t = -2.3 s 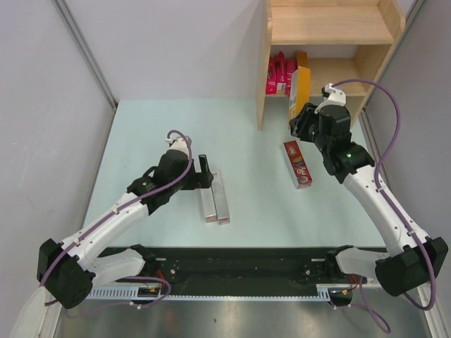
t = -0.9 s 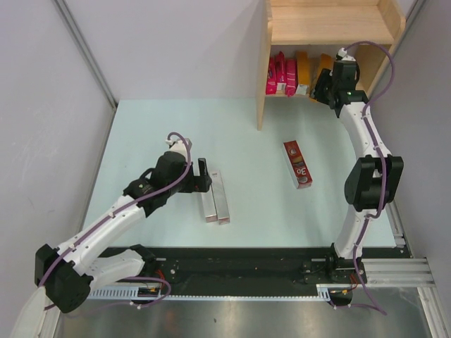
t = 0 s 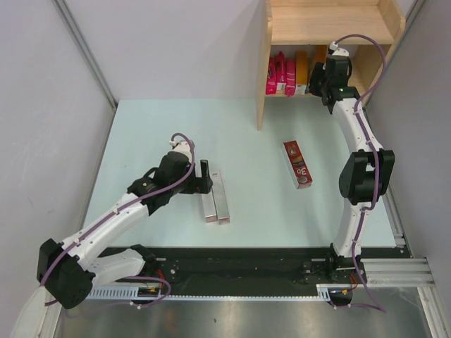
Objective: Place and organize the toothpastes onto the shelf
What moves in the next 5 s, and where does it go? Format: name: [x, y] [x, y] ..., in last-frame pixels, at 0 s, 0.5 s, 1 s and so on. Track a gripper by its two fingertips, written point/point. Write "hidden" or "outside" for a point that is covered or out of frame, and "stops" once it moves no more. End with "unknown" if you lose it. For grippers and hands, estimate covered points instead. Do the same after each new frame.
red 3D toothpaste box: [297, 164] [297, 164] [297, 164] [297, 164] [297, 164] [297, 164] [297, 164] [294, 163] [288, 163] [261, 163] [240, 165]
robot's left gripper: [188, 181]/[211, 182] [189, 182]/[212, 183] [190, 183]/[213, 185] [191, 183]/[214, 184] [191, 184]/[214, 185] [193, 186]/[215, 187] [195, 186]/[217, 187] [196, 185]/[218, 187] [199, 186]/[220, 187] [209, 182]/[228, 183] [228, 172]/[243, 172]
robot's right gripper: [308, 86]/[317, 88] [307, 89]/[321, 93] [306, 94]/[325, 99] [300, 123]/[322, 128] [276, 166]/[299, 166] [298, 171]/[322, 176] [293, 176]/[316, 181] [293, 177]/[309, 180] [291, 178]/[301, 180] [276, 175]/[287, 175] [248, 189]/[260, 186]

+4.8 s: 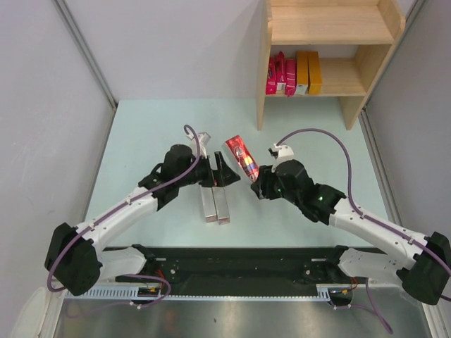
red 3D toothpaste box: [243, 163] [235, 167] [231, 170] [227, 172] [220, 171] [212, 164] [212, 165] [211, 165] [214, 163] [223, 159] [233, 156]
robot's left gripper: [222, 177]/[239, 177] [230, 171]/[242, 170] [226, 171]/[234, 168] [224, 169]/[227, 167] [213, 165]/[215, 163] [206, 157]/[205, 154] [207, 160]/[205, 155] [207, 160]/[205, 155] [207, 160]/[204, 154] [207, 162]/[203, 154] [183, 150]/[199, 146]
robot's right gripper: [254, 185]/[265, 183] [247, 193]/[258, 190] [245, 197]/[257, 193] [240, 198]/[256, 192] [238, 192]/[260, 185] [243, 174]/[256, 175] [230, 184]/[237, 186] [225, 181]/[230, 184] [226, 181]/[229, 183] [233, 178]/[235, 180] [248, 174]/[251, 175]

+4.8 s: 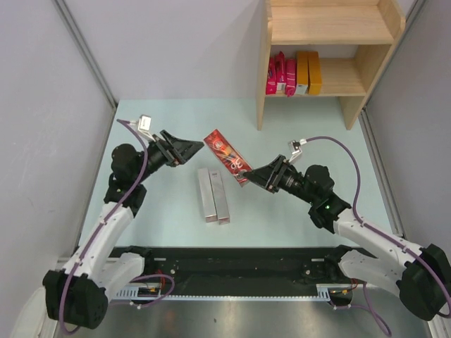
red 3D toothpaste box: [229, 157] [242, 153] [252, 141] [264, 94] [275, 47] [284, 22] [287, 17] [283, 19] stops
robot's left gripper: [192, 145]/[202, 143] [177, 166]/[198, 162] [178, 167]/[200, 164] [181, 169]/[203, 166] [184, 169]/[205, 166] [186, 170]/[206, 167] [188, 173]/[208, 170] [189, 173]/[209, 171] [188, 174]/[209, 172] [188, 176]/[209, 173] [188, 186]/[207, 183]
robot's right gripper: [243, 174]/[246, 176] [255, 172]/[258, 174] [262, 159]/[266, 162] [271, 106]/[275, 108] [276, 52]/[281, 55] [292, 38]/[296, 42] [293, 32]/[296, 38] [277, 31]/[284, 44] [284, 52]/[294, 67] [285, 55]/[298, 66] [251, 116]/[270, 120]

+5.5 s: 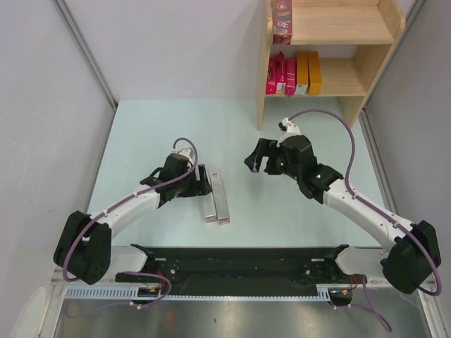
silver and red toothpaste box: [207, 195] [207, 195] [206, 195] [206, 195] [205, 194] [203, 192] [199, 169] [203, 158] [205, 157] stops
robot's left gripper: [194, 192]/[211, 189] [200, 191]/[214, 190] [200, 188]/[212, 187] [196, 188]/[210, 187] [201, 188]/[211, 186] [200, 188]/[209, 187] [196, 163]/[204, 162] [200, 148]/[203, 148] [203, 147]/[205, 148] stops
robot's right gripper: [246, 160]/[267, 161] [247, 169]/[268, 169] [247, 171]/[267, 172] [245, 176]/[265, 176] [245, 178]/[266, 178] [242, 181]/[263, 180] [233, 180]/[252, 179] [218, 190]/[228, 186] [210, 192]/[215, 187] [206, 194]/[208, 190] [204, 192]/[206, 188]

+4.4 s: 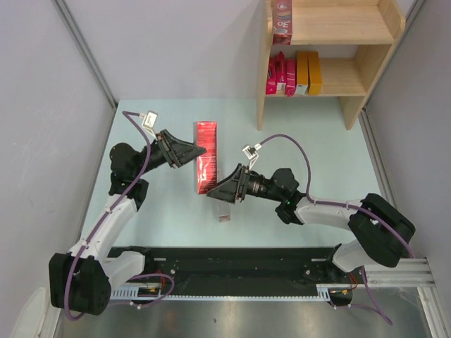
silver and red toothpaste box: [206, 157] [206, 159] [206, 160] [206, 159] [225, 153] [249, 145] [264, 114] [280, 54] [307, 16] [312, 13] [313, 15]
robot's left gripper: [203, 147]/[205, 148] [204, 148]/[205, 150] [204, 149]/[204, 150] [203, 149]/[204, 150] [195, 149]/[203, 151] [171, 155]/[190, 151] [171, 165]/[192, 159] [172, 166]/[193, 161] [174, 170]/[195, 166] [176, 179]/[197, 175] [178, 181]/[198, 177]
robot's right gripper: [207, 193]/[209, 189] [205, 192]/[206, 189] [204, 189]/[206, 187] [207, 189]/[209, 187] [228, 176]/[232, 175] [250, 172]/[255, 172] [261, 146]/[267, 145] [273, 89]/[281, 90] [295, 42]/[304, 44] [313, 32]/[320, 36] [305, 34]/[311, 39]

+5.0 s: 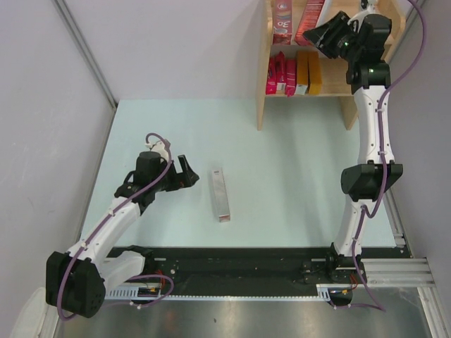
silver and red toothpaste box: [314, 15] [310, 17] [310, 20] [306, 21] [301, 21] stops
silver and red toothpaste box: [221, 195] [221, 195] [221, 195] [221, 195] [221, 195] [221, 195] [221, 195] [221, 195] [221, 195] [223, 190] [227, 184]
robot's left gripper: [178, 181]/[198, 177] [178, 182]/[198, 178] [179, 183]/[199, 179] [179, 183]/[199, 179] [179, 182]/[199, 178] [181, 183]/[201, 180] [195, 188]/[215, 186] [208, 187]/[229, 185] [214, 186]/[230, 185] [217, 187]/[227, 187] [226, 177]/[234, 177]
robot's right gripper: [305, 34]/[311, 39] [303, 29]/[311, 36] [309, 22]/[323, 34] [306, 18]/[320, 27] [292, 18]/[309, 23] [316, 37]/[333, 47] [316, 87]/[334, 95] [297, 158]/[317, 164] [294, 169]/[313, 174] [292, 171]/[311, 176] [286, 171]/[304, 175]

